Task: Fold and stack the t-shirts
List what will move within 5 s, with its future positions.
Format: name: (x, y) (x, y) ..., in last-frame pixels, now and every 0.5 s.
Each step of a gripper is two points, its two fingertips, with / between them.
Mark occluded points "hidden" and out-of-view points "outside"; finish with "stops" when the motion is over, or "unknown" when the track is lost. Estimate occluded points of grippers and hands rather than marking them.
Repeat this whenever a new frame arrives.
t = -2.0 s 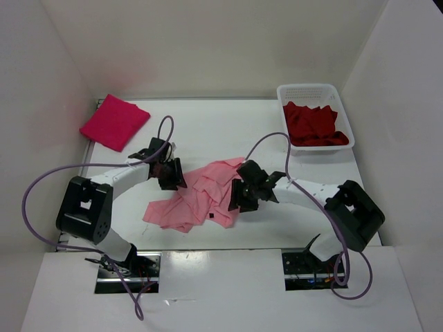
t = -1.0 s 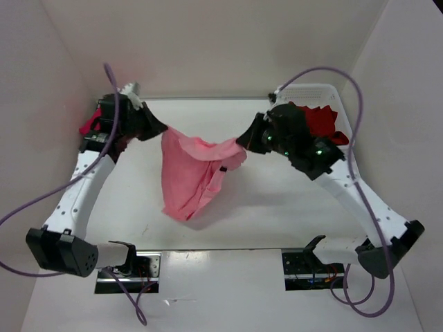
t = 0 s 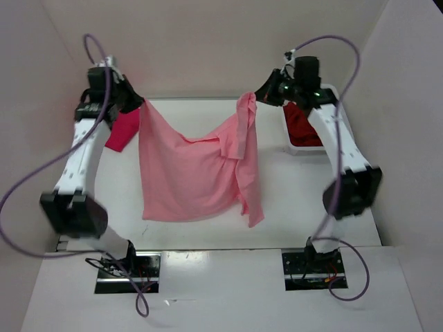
pink t-shirt: (199, 171) (200, 165) (200, 165) (200, 165) (200, 165) (200, 165) (200, 165) (201, 161) (201, 156) (199, 154) (198, 153)
robot's left gripper: (142, 100)/(142, 100) (142, 108)/(150, 103) (154, 190)/(154, 190) (147, 214)/(153, 200) (141, 208)/(144, 201) (146, 218)/(149, 211) (150, 217)/(152, 213) (144, 179)/(144, 179) (133, 163)/(133, 163) (137, 159)/(137, 159) (142, 168)/(142, 168)
robot's right gripper: (251, 97)/(251, 97) (256, 115)/(260, 117) (251, 190)/(251, 190) (252, 191)/(252, 191) (247, 190)/(247, 190) (245, 188)/(245, 188) (244, 183)/(244, 183) (246, 182)/(249, 182) (241, 205)/(245, 205) (224, 213)/(230, 212) (227, 215)/(233, 214)

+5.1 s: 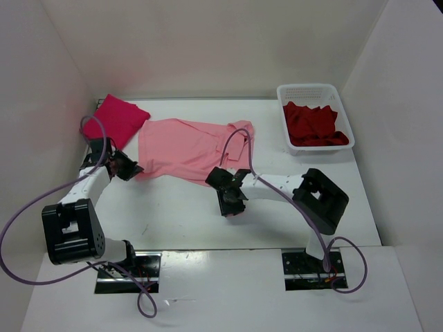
pink t-shirt: (198, 153) (198, 153) (198, 153) (201, 150) (223, 129) (208, 147) (202, 129) (207, 124) (208, 137) (209, 149) (211, 159)
robot's left gripper: (142, 169)/(142, 169) (142, 171)/(142, 171) (143, 171)/(143, 171) (149, 164)/(149, 164) (99, 68)/(99, 68) (105, 76)/(105, 76) (118, 80)/(118, 80) (100, 62)/(100, 62) (136, 162)/(136, 162) (129, 185)/(129, 185) (126, 174)/(126, 174)
robot's right gripper: (226, 215)/(233, 213) (224, 211)/(231, 210) (224, 212)/(229, 211) (226, 193)/(226, 193) (314, 61)/(314, 61) (285, 64)/(285, 64) (269, 49)/(269, 49) (290, 48)/(290, 48) (272, 179)/(272, 179) (277, 201)/(277, 201) (271, 187)/(271, 187)

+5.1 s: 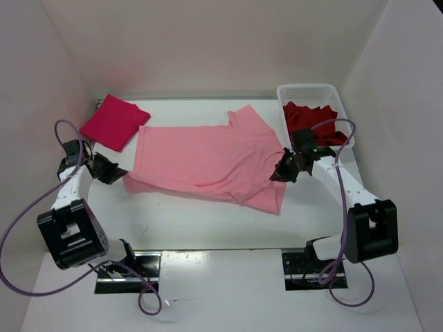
robot's left gripper: (126, 172)/(126, 172) (131, 165)/(131, 165) (134, 163)/(136, 159) (136, 184)/(138, 180) (140, 189)/(141, 187) (143, 186)/(143, 186) (139, 190)/(139, 190) (136, 199)/(140, 190) (171, 175)/(171, 175) (190, 183)/(190, 183) (186, 186)/(186, 186)
robot's right gripper: (271, 178)/(271, 178) (271, 148)/(271, 148) (271, 136)/(273, 137) (276, 177)/(277, 177) (276, 183)/(280, 186) (282, 189)/(284, 190) (291, 192)/(291, 192) (287, 193)/(290, 199) (261, 182)/(261, 182) (256, 178)/(256, 178) (253, 172)/(253, 172)

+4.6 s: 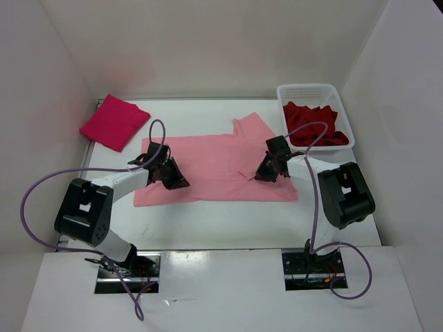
pink t-shirt: (216, 166) (216, 166) (216, 166) (214, 171) (209, 185) stops
robot's left gripper: (189, 184)/(189, 184) (186, 187)/(186, 187) (200, 185)/(200, 185) (197, 190)/(197, 190) (183, 213)/(183, 213) (160, 155)/(163, 152) (135, 150)/(140, 145) (140, 148)/(141, 147) (138, 149)/(138, 149) (136, 144)/(136, 144) (135, 152)/(142, 148)
robot's right gripper: (256, 178)/(256, 178) (249, 160)/(249, 160) (246, 164)/(246, 164) (237, 190)/(237, 190) (228, 215)/(228, 215) (237, 167)/(237, 167) (239, 172)/(239, 172) (238, 172)/(238, 173) (250, 128)/(256, 130) (252, 129)/(260, 131) (245, 131)/(250, 132)

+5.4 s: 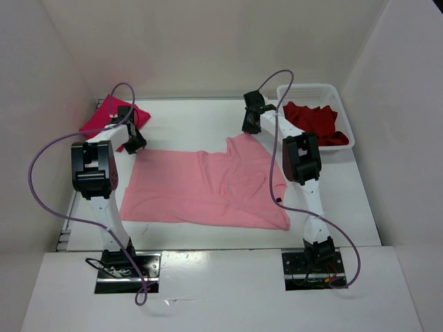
pink t-shirt: (208, 186) (208, 186) (208, 187) (204, 193) (205, 197) (205, 200) (205, 200) (205, 200) (205, 200) (205, 201) (201, 195)
robot's left gripper: (136, 152)/(142, 148) (139, 148)/(139, 148) (137, 149)/(137, 149) (131, 160)/(131, 160) (125, 175)/(125, 175) (120, 175)/(122, 171) (150, 174)/(154, 170) (154, 179)/(158, 176) (155, 179)/(158, 176) (156, 176)/(159, 173) (167, 179)/(170, 177)
robot's right gripper: (246, 132)/(249, 133) (248, 133)/(248, 133) (257, 136)/(257, 136) (269, 172)/(269, 172) (270, 196)/(270, 196) (263, 207)/(266, 209) (253, 189)/(255, 190) (243, 189)/(247, 190) (238, 194)/(238, 194) (223, 210)/(227, 210) (247, 193)/(247, 193)

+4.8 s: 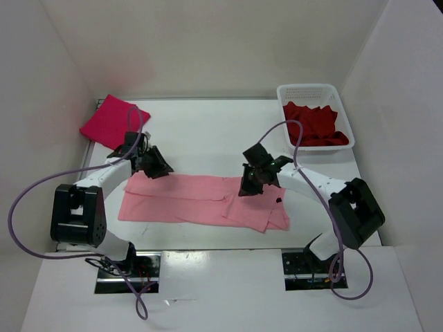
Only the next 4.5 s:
pink t-shirt: (205, 201) (194, 186) (183, 172) (179, 165) (179, 165) (191, 164) (215, 161) (218, 161) stops
robot's left gripper: (168, 173)/(171, 170) (149, 187)/(151, 184) (143, 182)/(147, 176) (150, 187)/(150, 187) (141, 186)/(141, 186) (156, 183)/(156, 183) (176, 190)/(183, 185) (176, 205)/(184, 200) (183, 209)/(183, 209) (179, 202)/(179, 202)
robot's right gripper: (239, 195)/(239, 195) (244, 186)/(244, 186) (208, 120)/(209, 121) (212, 165)/(212, 165) (203, 180)/(208, 181) (205, 169)/(205, 169) (237, 166)/(244, 169) (236, 211)/(244, 214) (233, 219)/(233, 219) (234, 215)/(234, 215)

